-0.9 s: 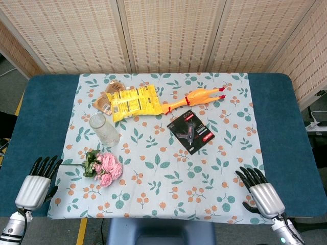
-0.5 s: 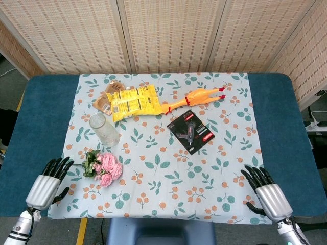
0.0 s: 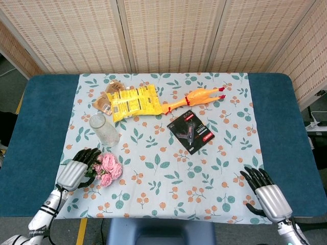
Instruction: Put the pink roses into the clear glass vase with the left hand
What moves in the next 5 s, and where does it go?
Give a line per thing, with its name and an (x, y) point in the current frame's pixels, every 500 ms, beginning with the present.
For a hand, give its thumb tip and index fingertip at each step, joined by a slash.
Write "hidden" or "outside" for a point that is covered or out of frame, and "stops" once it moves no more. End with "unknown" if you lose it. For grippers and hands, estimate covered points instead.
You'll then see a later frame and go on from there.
pink rose bouquet: (101, 168) (100, 168) (98, 167) (82, 152) (49, 95) (65, 93) (81, 99) (98, 111) (103, 116) (99, 114) (99, 114)
left robot hand: (94, 178)/(101, 152) (99, 177)/(107, 154) (99, 171)/(104, 156) (78, 164)/(75, 132) (61, 104)/(52, 91) (75, 105)/(67, 89) (87, 112)/(80, 92) (96, 129)/(93, 93) (102, 137)/(93, 104) (91, 149)/(81, 122) (63, 174)/(61, 147)

